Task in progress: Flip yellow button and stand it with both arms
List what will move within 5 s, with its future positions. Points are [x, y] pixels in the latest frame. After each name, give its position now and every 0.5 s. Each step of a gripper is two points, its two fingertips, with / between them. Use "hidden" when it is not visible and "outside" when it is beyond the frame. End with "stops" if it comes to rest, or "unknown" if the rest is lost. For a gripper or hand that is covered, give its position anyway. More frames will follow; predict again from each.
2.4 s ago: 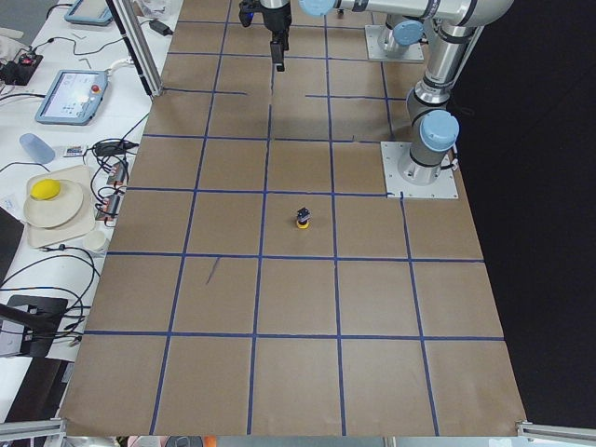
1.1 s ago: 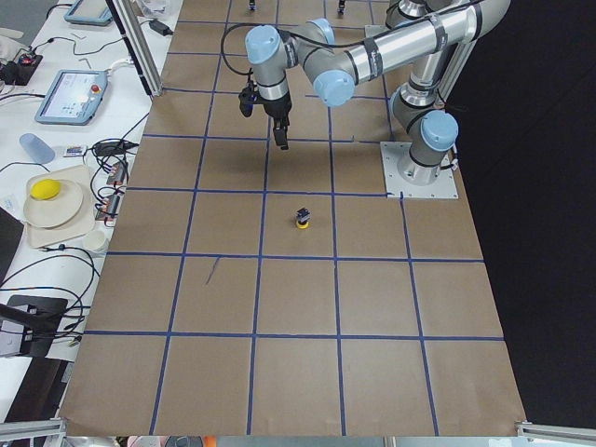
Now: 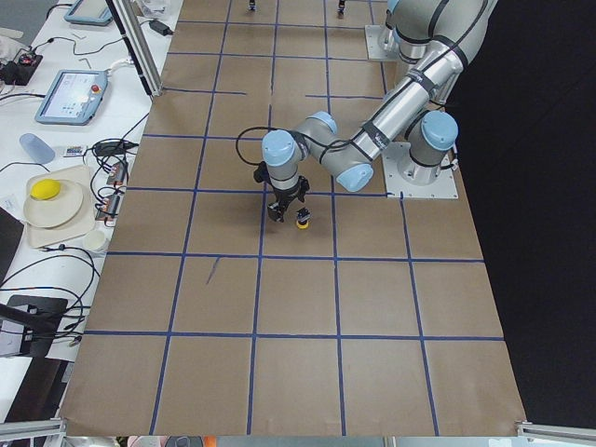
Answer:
yellow push button with black body: [303, 218] [303, 218] [301, 218] [299, 218] [298, 181] [297, 140] hidden hidden hidden hidden hidden
robot's left gripper: [283, 220]/[301, 202] [291, 222]/[310, 205] [293, 222]/[312, 206] [296, 219]/[304, 212] [292, 195]/[299, 186] [292, 126]/[295, 115] [289, 45]/[288, 32] outside outside stops

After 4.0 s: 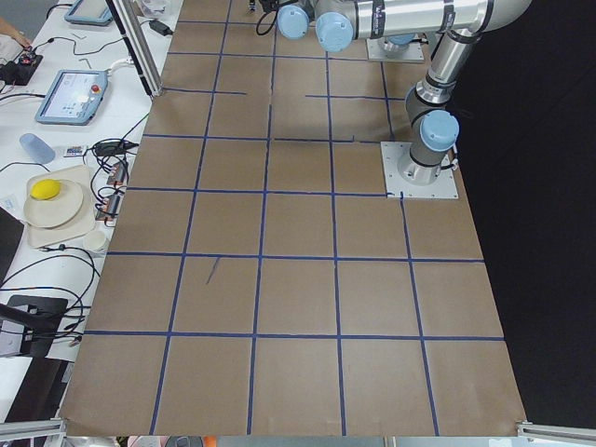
robot's left gripper: outside outside outside outside outside outside outside [297, 1]/outside [294, 45]/[289, 16] [299, 77]/[296, 51] [300, 87]/[301, 65]

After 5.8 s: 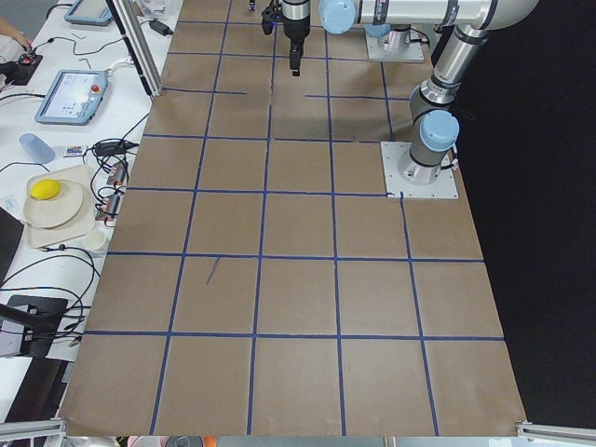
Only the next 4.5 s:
robot's left gripper: [296, 76]/[299, 57] [287, 83]/[288, 63] [284, 81]/[283, 61] stops
robot's right gripper: outside outside [295, 1]/outside [297, 5]/[292, 4] [300, 3]/[287, 1] outside outside outside outside outside

